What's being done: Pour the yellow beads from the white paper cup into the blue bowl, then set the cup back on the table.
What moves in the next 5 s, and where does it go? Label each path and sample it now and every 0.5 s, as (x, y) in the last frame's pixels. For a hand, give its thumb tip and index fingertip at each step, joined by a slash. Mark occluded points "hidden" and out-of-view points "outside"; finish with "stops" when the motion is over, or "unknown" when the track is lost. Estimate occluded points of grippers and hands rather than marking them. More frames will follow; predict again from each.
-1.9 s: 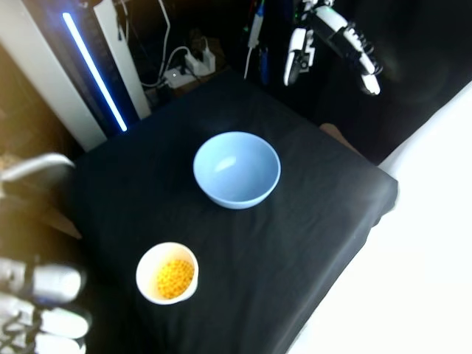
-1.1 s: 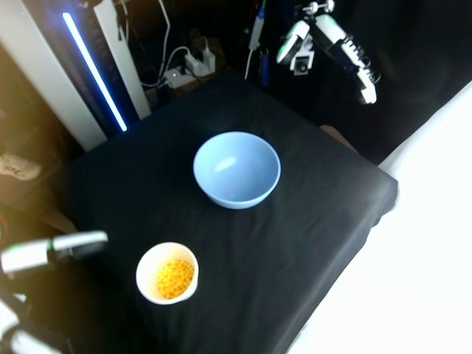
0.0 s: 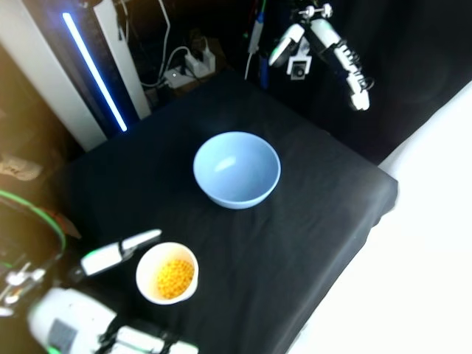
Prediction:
white paper cup: (167, 274) (167, 274) (168, 274) (168, 275) (173, 268) (185, 247) (196, 226) (204, 214) (215, 193) (224, 174) (225, 169)
left robot hand: (160, 233)/(195, 351) (170, 232)/(208, 345) (176, 231)/(215, 333) (181, 236)/(213, 317) (184, 234)/(216, 297) (186, 219)/(224, 270) (188, 205)/(232, 244) (192, 195)/(237, 229) (203, 176)/(251, 208) (208, 161)/(251, 176) (207, 158)/(249, 162)
right robot hand: (271, 64)/(358, 109) (268, 65)/(355, 110) (269, 70)/(355, 111) (266, 75)/(352, 116) (264, 78)/(349, 120) (263, 81)/(347, 122) (262, 83)/(345, 124) (261, 85)/(343, 126) stops

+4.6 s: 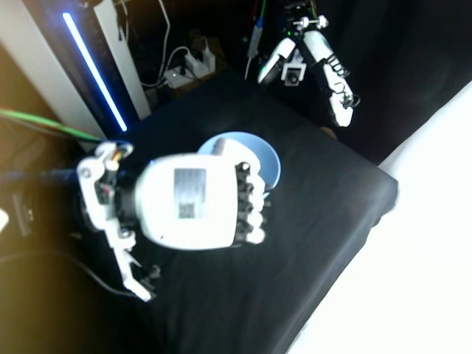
white paper cup: (226, 170) (225, 168) (224, 166) (221, 164) (201, 190) (180, 222) (166, 246) (153, 269) (156, 275) (158, 271) (158, 270)
left robot hand: (208, 159)/(251, 169) (206, 158)/(249, 161) (205, 157)/(247, 152) (202, 155)/(245, 149) (188, 174)/(237, 194) (171, 200)/(224, 237) (157, 221)/(210, 258) (143, 243)/(196, 279) (156, 243)/(196, 287) (157, 240)/(198, 282) (158, 238)/(198, 276)

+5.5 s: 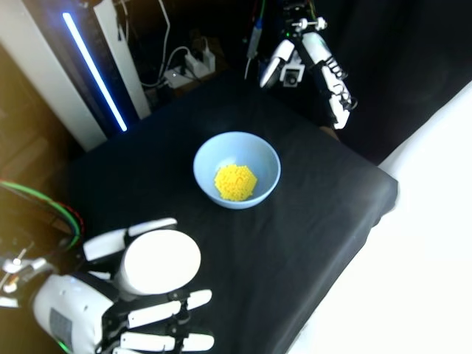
white paper cup: (159, 265) (159, 265) (155, 273) (156, 267) (157, 263) (155, 267) (153, 270) (149, 271) (145, 272) (151, 272) (151, 271)
left robot hand: (176, 222)/(210, 294) (174, 219)/(210, 294) (167, 221)/(211, 309) (165, 217)/(215, 309) (163, 223)/(211, 298) (157, 238)/(201, 286) (153, 247)/(197, 283) (154, 234)/(205, 295) (155, 219)/(206, 310) (156, 227)/(200, 329) (155, 227)/(197, 333)
right robot hand: (261, 87)/(338, 128) (262, 87)/(338, 128) (261, 86)/(337, 129) (259, 88)/(333, 131) (258, 89)/(330, 133) (258, 89)/(330, 133) (258, 89)/(330, 133) (258, 90)/(331, 133) (259, 92)/(331, 135) (259, 97)/(329, 140) (254, 100)/(321, 144)

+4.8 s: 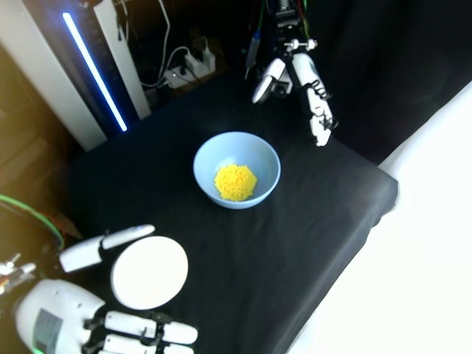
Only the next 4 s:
white paper cup: (149, 273) (154, 268) (150, 282) (149, 282) (147, 282) (151, 266) (156, 254) (168, 253) (180, 252)
left robot hand: (153, 229)/(196, 335) (157, 226)/(199, 330) (154, 241)/(187, 333) (153, 242)/(185, 336) (151, 242)/(182, 338) (153, 230)/(188, 319) (153, 220)/(191, 304) (145, 219)/(182, 309) (137, 218)/(174, 313)

